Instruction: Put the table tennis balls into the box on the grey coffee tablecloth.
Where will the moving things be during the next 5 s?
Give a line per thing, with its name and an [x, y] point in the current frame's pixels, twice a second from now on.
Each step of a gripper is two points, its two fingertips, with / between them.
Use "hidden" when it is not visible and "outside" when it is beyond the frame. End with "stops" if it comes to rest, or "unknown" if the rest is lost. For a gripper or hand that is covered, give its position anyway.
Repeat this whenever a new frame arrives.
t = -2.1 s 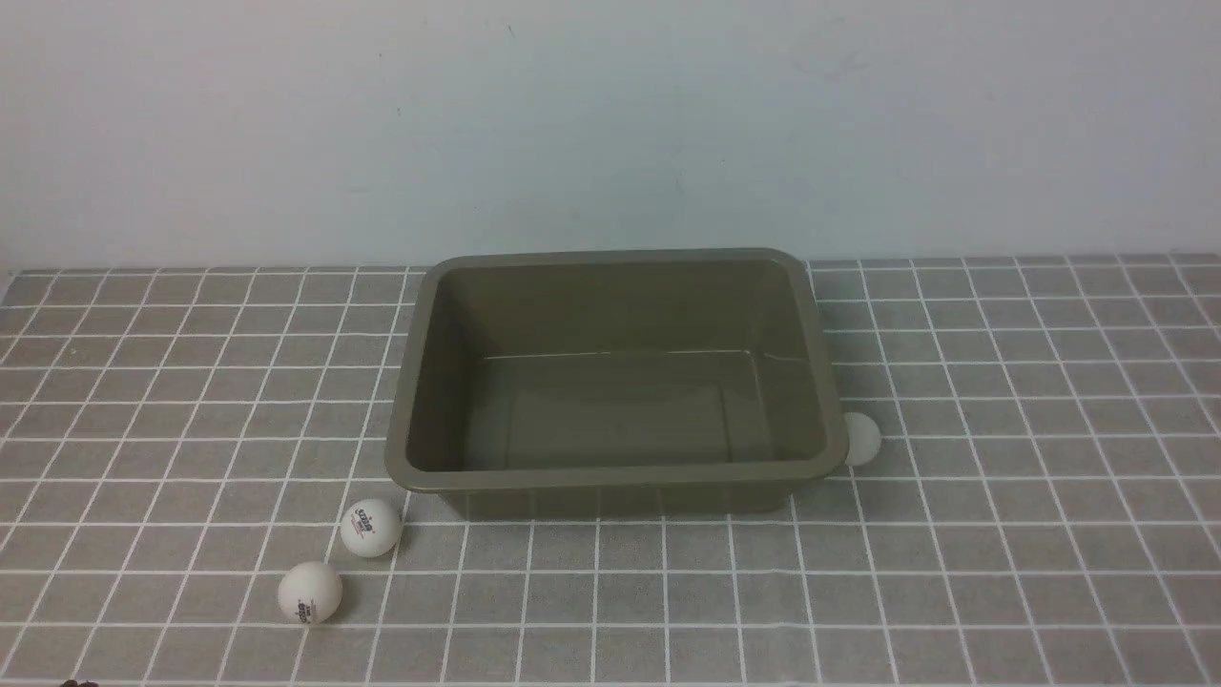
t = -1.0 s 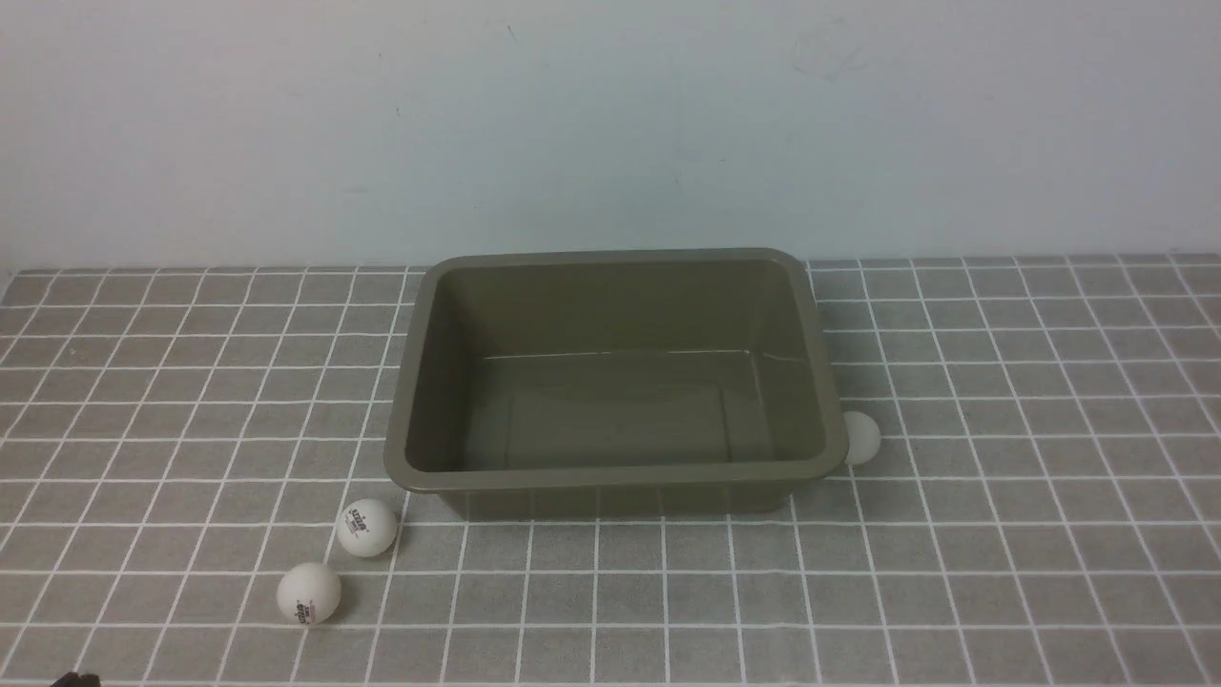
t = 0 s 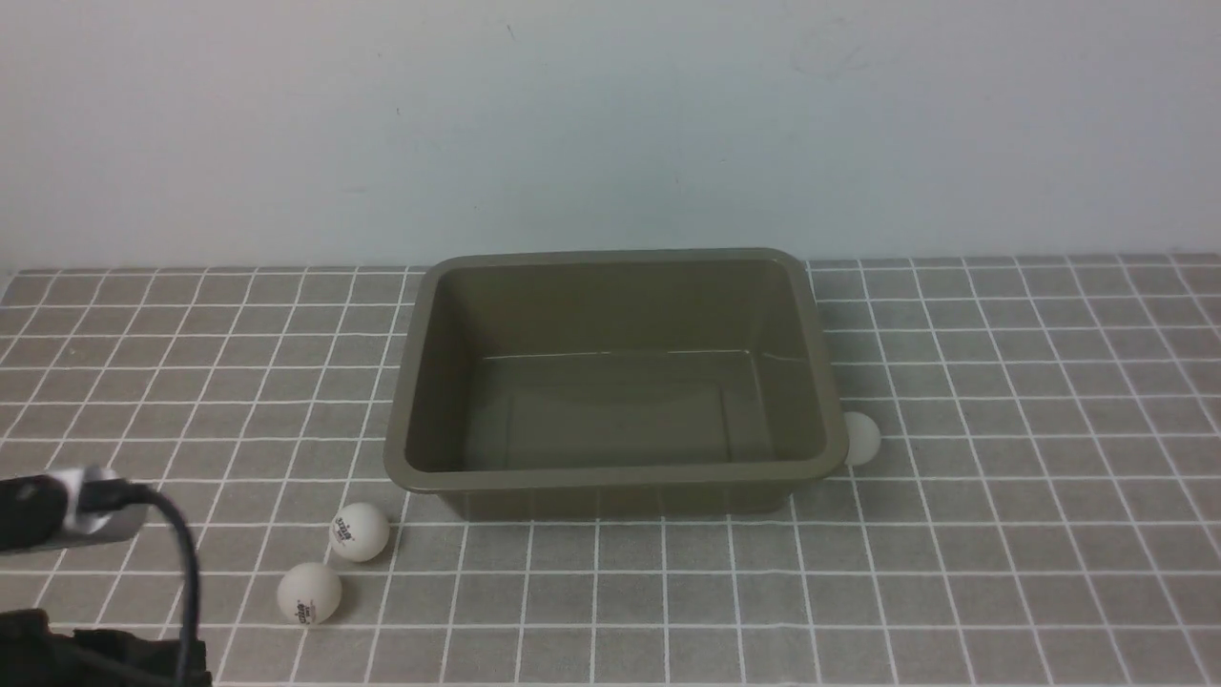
white table tennis ball: [309, 593] [308, 593] [303, 593] [376, 502] [469, 387] [555, 464] [603, 474] [643, 475] [686, 472] [681, 470] [646, 470]
white table tennis ball: [359, 531] [353, 534] [347, 534] [339, 533] [330, 532] [330, 532] [330, 532] [330, 532] [313, 539] [346, 432] [484, 408]
white table tennis ball: [855, 439] [855, 439] [855, 439] [855, 439] [855, 439] [855, 439] [865, 437] [813, 295] [680, 380] [605, 415] [563, 428]
olive plastic box: [618, 380] [618, 380] [618, 380] [618, 380] [618, 380] [618, 380] [607, 380] [605, 380] [605, 380] [605, 380] [592, 380]
robot's left gripper: [186, 653]/[186, 653] [258, 607]/[269, 608] [276, 566]/[346, 571] [297, 571]/[347, 575] [456, 382]/[508, 391] [319, 336]/[323, 337] [250, 442]/[250, 442] [266, 491]/[323, 493] [308, 537]/[357, 539] [288, 349]/[337, 356] [469, 391]/[528, 400]
robot's right gripper: outside outside [1183, 463]/[1184, 463] [1114, 472]/[1115, 472] [1005, 374]/[1044, 373] [892, 409]/[967, 409] [831, 437]/[893, 430] [827, 294]/[874, 291] [677, 271]/[753, 256] [1015, 312]/[1025, 313] [811, 377]/[869, 377]

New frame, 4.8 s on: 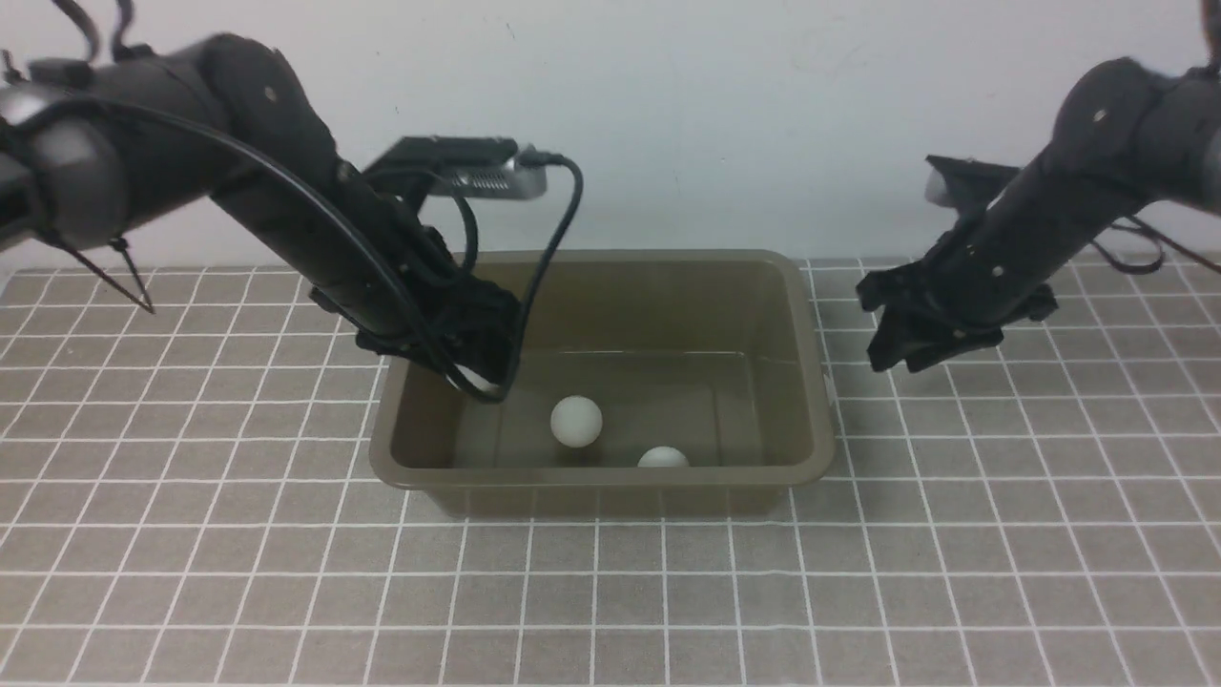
white table tennis ball: [662, 471] [622, 468] [607, 468] [624, 468] [642, 468] [649, 468] [643, 468] stops
white table tennis ball: [477, 368] [494, 468] [504, 471] [513, 470] stops
white table tennis ball: [576, 422] [542, 439] [542, 439] [557, 442] [565, 442] stops
white table tennis ball: hidden [818, 387] [784, 269] [663, 380] [614, 424] stops
olive plastic box: [605, 380] [573, 380] [568, 380] [578, 378] stops
robot's left gripper: [463, 362]/[506, 369] [437, 310]/[492, 311] [262, 202]/[262, 202] [239, 383]/[239, 383] [233, 341]/[233, 341] [288, 279]/[288, 279] [169, 331]/[169, 331] [112, 459]/[112, 459] [49, 557]/[49, 557] outside outside
robot's right gripper: [880, 359]/[908, 361] [779, 391]/[840, 393] [750, 276]/[794, 277] [707, 315]/[772, 290] outside outside stops

